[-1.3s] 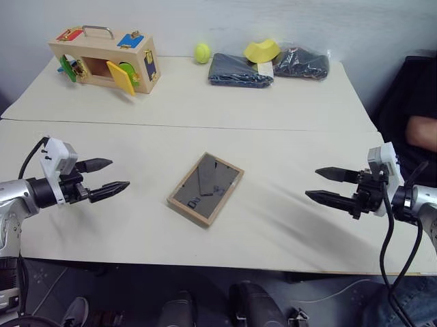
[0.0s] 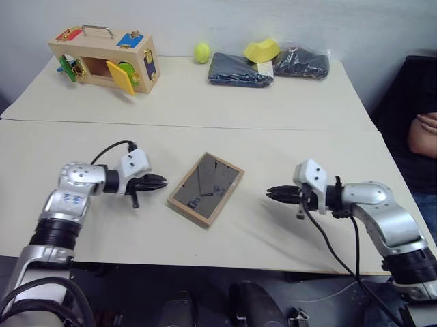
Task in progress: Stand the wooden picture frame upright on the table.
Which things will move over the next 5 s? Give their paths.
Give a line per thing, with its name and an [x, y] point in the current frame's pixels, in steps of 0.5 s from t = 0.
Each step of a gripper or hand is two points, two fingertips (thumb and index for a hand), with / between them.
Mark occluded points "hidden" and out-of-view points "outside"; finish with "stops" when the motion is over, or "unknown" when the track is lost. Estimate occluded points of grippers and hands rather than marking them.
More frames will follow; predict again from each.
wooden picture frame: [206, 189] [213, 192] [223, 196] [231, 195] [236, 191] [237, 188] [241, 178] [234, 171] [234, 169] [236, 167] [233, 158]
left gripper: [167, 184]/[166, 179] [189, 191]/[186, 191] [204, 202]/[199, 202] [216, 201]/[210, 204] [225, 193]/[218, 198] [230, 193]/[223, 197] [226, 193]/[221, 196] [215, 193]/[211, 196] [213, 193]/[209, 195] [212, 191]/[208, 193] [211, 183]/[207, 185]
right gripper: [266, 195]/[267, 190] [258, 197]/[259, 194] [254, 202]/[255, 200] [255, 205]/[255, 202] [258, 206]/[258, 203] [258, 209]/[258, 205] [261, 214]/[262, 210] [252, 187]/[261, 162] [239, 185]/[255, 155] [250, 184]/[264, 153] [265, 167]/[266, 143]
human hand: [427, 114]/[417, 116] [431, 121]/[423, 123] [434, 124]/[428, 126] [433, 131]/[425, 135] [429, 141]/[419, 148] [430, 149]/[420, 155] [433, 137]/[425, 142] outside outside [431, 136]/[420, 146] [432, 142]/[424, 156]

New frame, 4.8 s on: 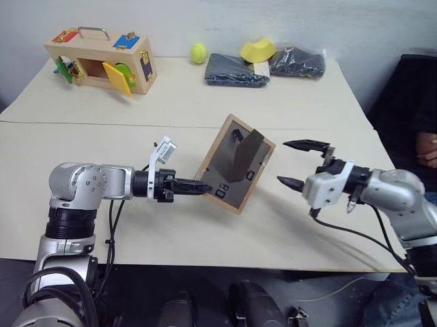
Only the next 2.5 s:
wooden picture frame: [235, 164] [229, 152] [214, 151] [214, 140] [216, 153] [221, 170]
left gripper: [212, 188]/[208, 190] [205, 177]/[201, 179] [182, 170]/[176, 173] [156, 163]/[146, 155] [157, 167]/[141, 141] [160, 170]/[145, 142]
right gripper: [277, 177]/[283, 143] [250, 157]/[246, 143] [238, 157]/[236, 144] [236, 153]/[239, 142] [230, 177]/[235, 168] [228, 197]/[234, 187]
human hand: [432, 141]/[417, 157] [429, 142]/[428, 155] [419, 139]/[416, 154] [422, 142]/[416, 158] [425, 145]/[414, 160] [423, 144]/[412, 159]

